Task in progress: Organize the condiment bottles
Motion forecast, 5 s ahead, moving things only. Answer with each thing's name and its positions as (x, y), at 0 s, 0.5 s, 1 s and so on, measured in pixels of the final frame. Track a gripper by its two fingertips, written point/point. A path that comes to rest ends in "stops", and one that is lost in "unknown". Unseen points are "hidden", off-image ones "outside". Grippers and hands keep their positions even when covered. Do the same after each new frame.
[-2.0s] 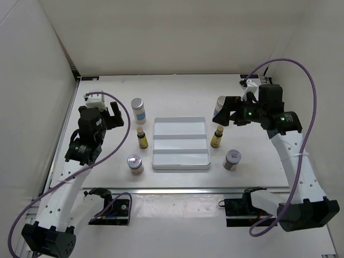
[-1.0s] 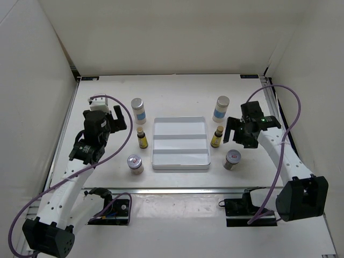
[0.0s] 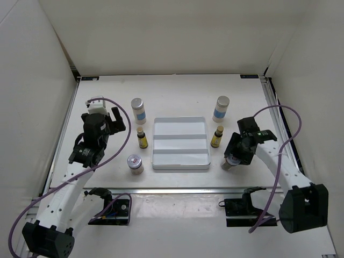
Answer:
short spice jar with red-marked lid: (231, 161) (214, 153) (204, 155) stops
short spice jar with red-marked lid: (135, 164) (135, 164) (135, 164) (135, 164) (135, 164) (135, 164) (136, 164) (138, 161) (152, 147) (159, 154) (159, 155)
robot's left gripper: (101, 121)/(121, 117) (100, 121)/(119, 117) (100, 123)/(119, 118) (101, 125)/(120, 120) (117, 141)/(134, 135) (122, 165)/(140, 158) (126, 166)/(143, 160) (130, 162)/(144, 158) (148, 147)/(163, 146) (153, 153)/(166, 153) (151, 150)/(169, 150)
robot's right gripper: (226, 156)/(238, 162) (209, 148)/(222, 150) (196, 154)/(209, 153) (193, 150)/(212, 149) (194, 132)/(214, 130) (195, 136)/(215, 134) (196, 136)/(216, 134) (198, 136)/(218, 134) (206, 134)/(227, 134) (211, 133)/(233, 133) (213, 134)/(235, 133)

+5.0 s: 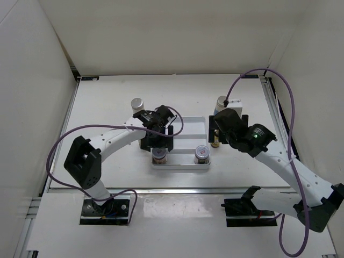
small yellow-label bottle: (217, 137) (217, 137) (217, 137) (217, 137) (218, 137) (215, 136) (201, 137) stops
robot's left gripper: (151, 150)/(169, 150) (102, 115)/(124, 112) (91, 134)/(111, 130) (89, 133)/(110, 128) (90, 133)/(110, 128) (90, 133)/(110, 128) (90, 133)/(110, 127) (101, 131)/(121, 129) (123, 129)/(141, 131) (131, 134)/(148, 137) (137, 132)/(145, 133)
robot's right gripper: (213, 134)/(235, 133) (212, 130)/(234, 127) (222, 126)/(244, 125) (214, 128)/(233, 129) (215, 133)/(223, 133) (212, 124)/(220, 124) (199, 135)/(206, 134) (192, 134)/(210, 130) (195, 111)/(215, 109) (200, 122)/(219, 118) (202, 124)/(222, 120)

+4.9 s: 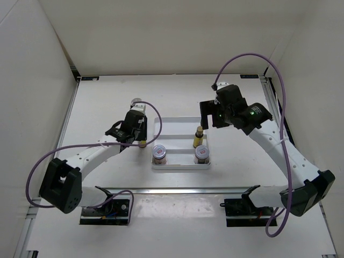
small yellow-label bottle: (142, 138) (148, 122) (157, 132) (160, 135) stops
tall white shaker with blue label: hidden hidden hidden hidden (221, 109) (221, 109) (220, 106) (216, 94) (200, 111) (197, 118) (198, 119)
robot's left gripper: (137, 132)/(145, 133) (143, 117)/(151, 118) (155, 128)/(163, 129) (151, 127)/(168, 130) (117, 102)/(137, 103) (100, 127)/(120, 125) (101, 125)/(120, 123) (101, 126)/(121, 123) (102, 125)/(121, 123) (102, 124)/(122, 122) (112, 118)/(132, 118)
robot's right gripper: (202, 123)/(222, 120) (205, 124)/(226, 120) (207, 124)/(228, 121) (213, 122)/(234, 120) (215, 103)/(235, 103) (213, 103)/(231, 104) (216, 107)/(226, 108) (213, 95)/(225, 95) (192, 111)/(203, 109) (192, 120)/(203, 117) (187, 99)/(205, 98)

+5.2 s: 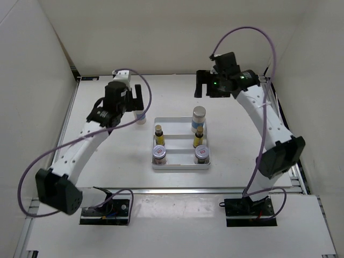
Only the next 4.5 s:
tall white shaker with blue label: (139, 111) (139, 111) (138, 108) (142, 100) (156, 111) (162, 119) stops
robot's left gripper: (122, 100)/(141, 100) (129, 102)/(146, 102) (133, 103)/(144, 103) (136, 86)/(148, 86) (159, 105)/(170, 108) (161, 109)/(171, 111) (157, 106)/(173, 109) (124, 81)/(145, 83) (99, 127)/(120, 128) (88, 127)/(110, 124)
robot's right gripper: (195, 96)/(214, 95) (198, 105)/(214, 108) (203, 104)/(217, 108) (207, 106)/(222, 110) (210, 113)/(225, 116) (212, 115)/(227, 118) (213, 115)/(229, 119) (215, 120)/(231, 123) (227, 118)/(246, 121) (230, 122)/(249, 127)

